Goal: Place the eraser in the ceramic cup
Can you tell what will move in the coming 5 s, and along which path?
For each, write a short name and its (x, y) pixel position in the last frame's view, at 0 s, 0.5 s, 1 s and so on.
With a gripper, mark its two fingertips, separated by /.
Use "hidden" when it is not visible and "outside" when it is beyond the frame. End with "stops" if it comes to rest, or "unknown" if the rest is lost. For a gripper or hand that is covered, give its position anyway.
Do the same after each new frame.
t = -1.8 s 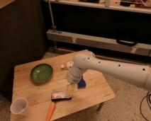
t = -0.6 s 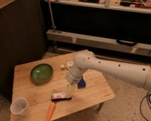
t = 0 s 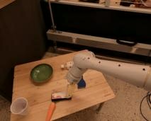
robot's right gripper: (66, 95)/(63, 79) (62, 99)/(61, 82) (58, 105)/(58, 88) (57, 108)/(58, 92) (60, 109)/(61, 94) stops

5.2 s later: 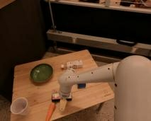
black eraser with label: (62, 97) (62, 97) (62, 97) (61, 101) (62, 101) (72, 94) (76, 87) (72, 81) (68, 70) (54, 61) (41, 69)
orange carrot: (51, 111) (50, 111) (50, 111) (49, 112) (48, 113) (57, 104) (63, 98) (62, 95) (62, 92) (57, 91) (61, 92)
robot's right gripper: (61, 109)/(61, 93) (61, 108)/(62, 93) (61, 108)/(62, 93) (62, 106)/(63, 96) (63, 101)/(63, 100) (72, 95)/(72, 94) (78, 87)/(79, 86) (75, 82)/(75, 81) (70, 69)/(71, 68) (57, 62)/(57, 61) (43, 70)/(43, 69)

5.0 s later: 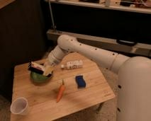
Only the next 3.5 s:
black eraser with label: (41, 69) (35, 75) (26, 83) (18, 90) (14, 97) (12, 100) stops
robot's right gripper: (43, 70)/(43, 69) (39, 76)/(38, 75) (29, 84)/(28, 83) (19, 91)/(19, 90) (15, 98)/(14, 97) (13, 102)/(12, 101) (15, 106)/(10, 98) (18, 109)/(8, 94)

